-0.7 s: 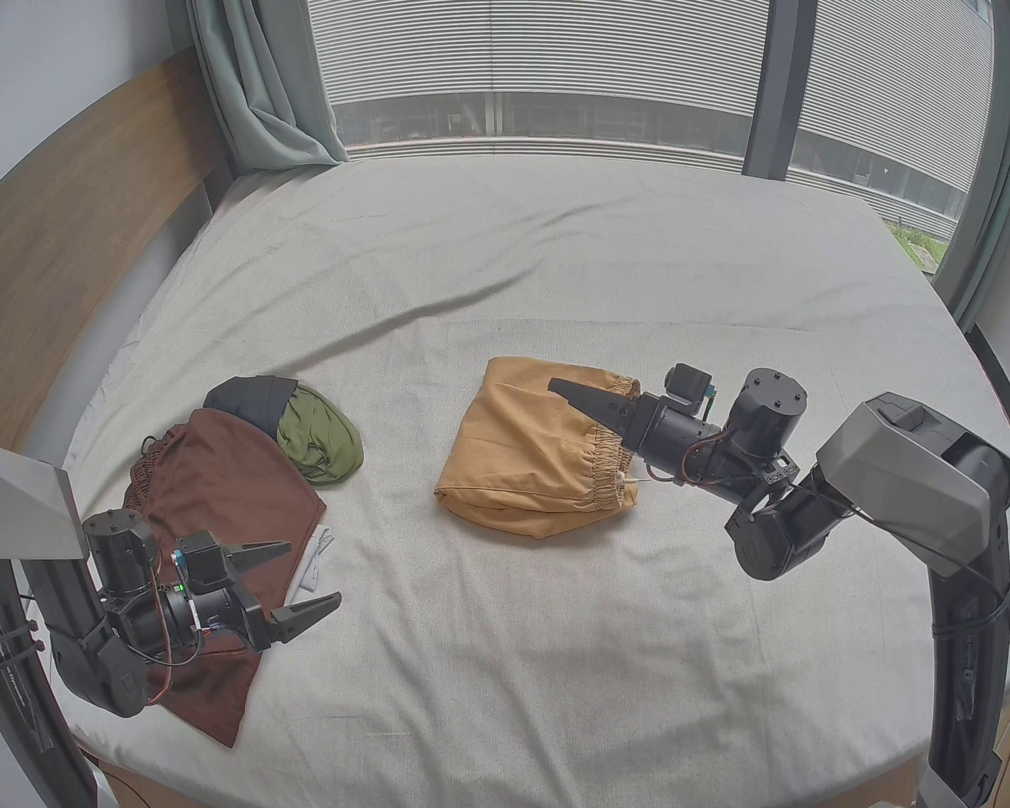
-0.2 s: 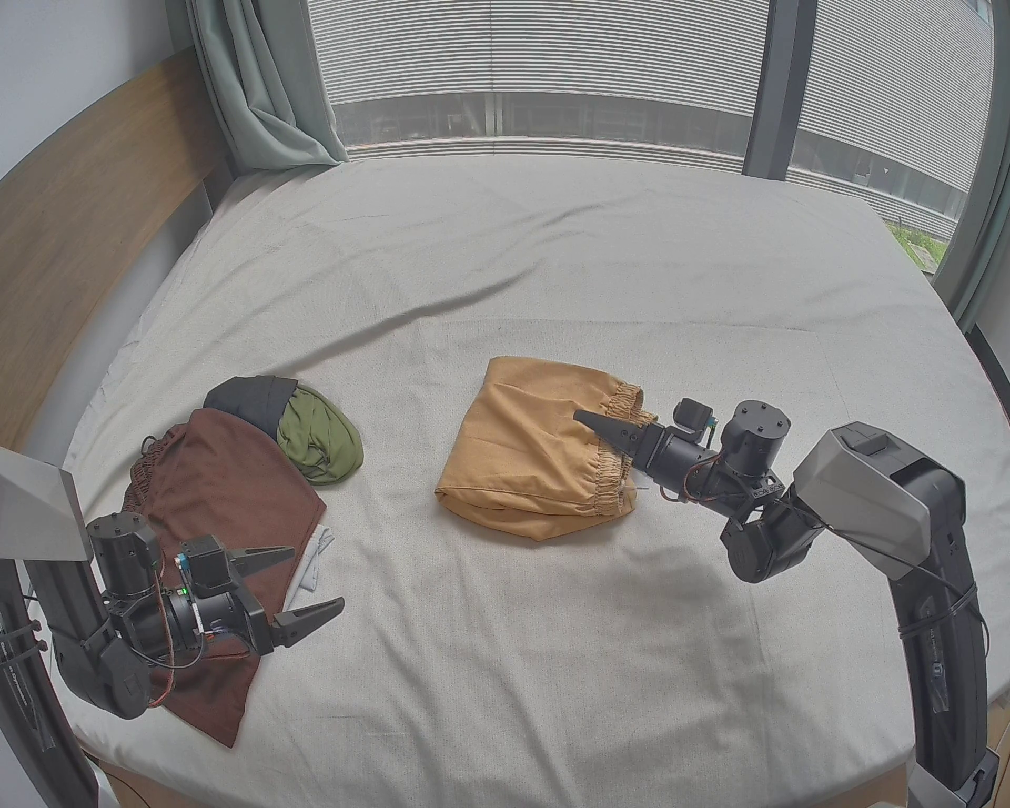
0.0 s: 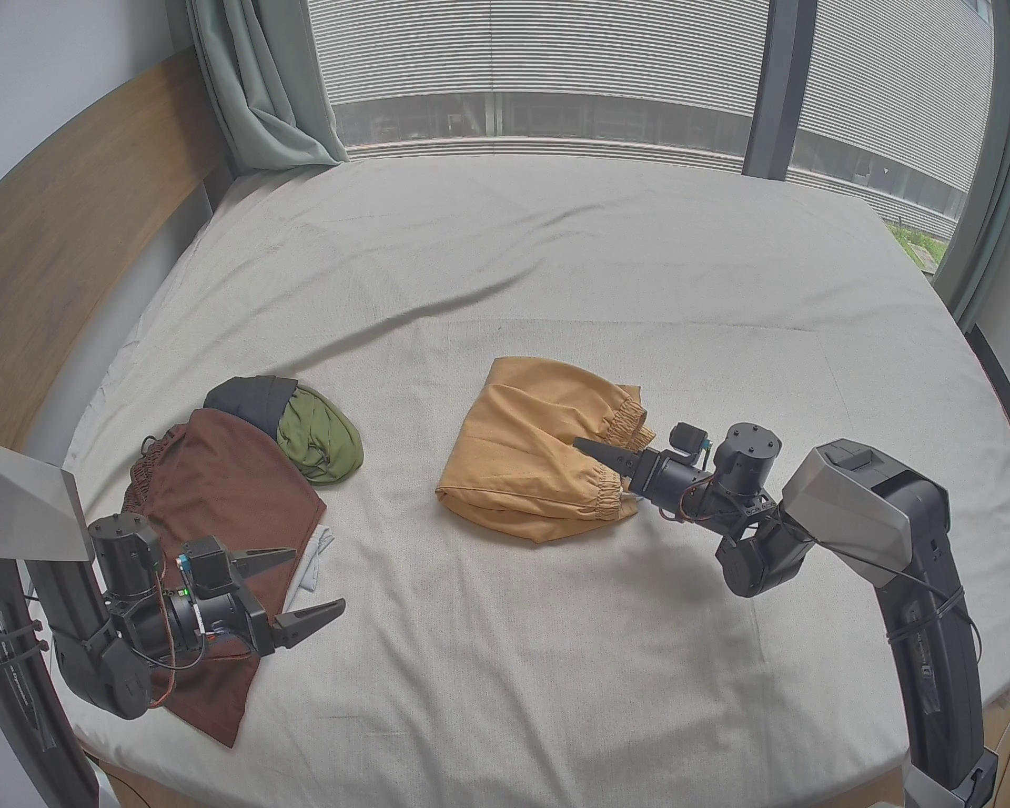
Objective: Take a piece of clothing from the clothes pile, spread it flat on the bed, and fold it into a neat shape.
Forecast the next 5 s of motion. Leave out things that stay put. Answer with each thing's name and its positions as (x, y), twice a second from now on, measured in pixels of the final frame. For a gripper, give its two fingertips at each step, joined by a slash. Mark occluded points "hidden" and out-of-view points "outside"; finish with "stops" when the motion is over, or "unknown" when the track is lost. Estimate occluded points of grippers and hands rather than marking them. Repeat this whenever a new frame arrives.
robot's left gripper: (296, 555)/(342, 605) (298, 556)/(344, 606) (303, 547)/(350, 601) (331, 540)/(378, 614) (347, 566)/(392, 690) (269, 560)/(314, 721) (198, 671)/outside (100, 679)/(168, 773) (50, 671)/(123, 723) (43, 676)/(114, 714) (43, 676)/(114, 714)
robot's right gripper: (579, 440)/(601, 452) (585, 449)/(607, 460) (601, 443)/(626, 447) (678, 527)/(712, 486) (817, 502)/(856, 447) (909, 520)/(941, 451) (952, 666)/(980, 577) (950, 672)/(1007, 625) (955, 675)/(1009, 628) (947, 682)/(1001, 640) (947, 681)/(1001, 640)

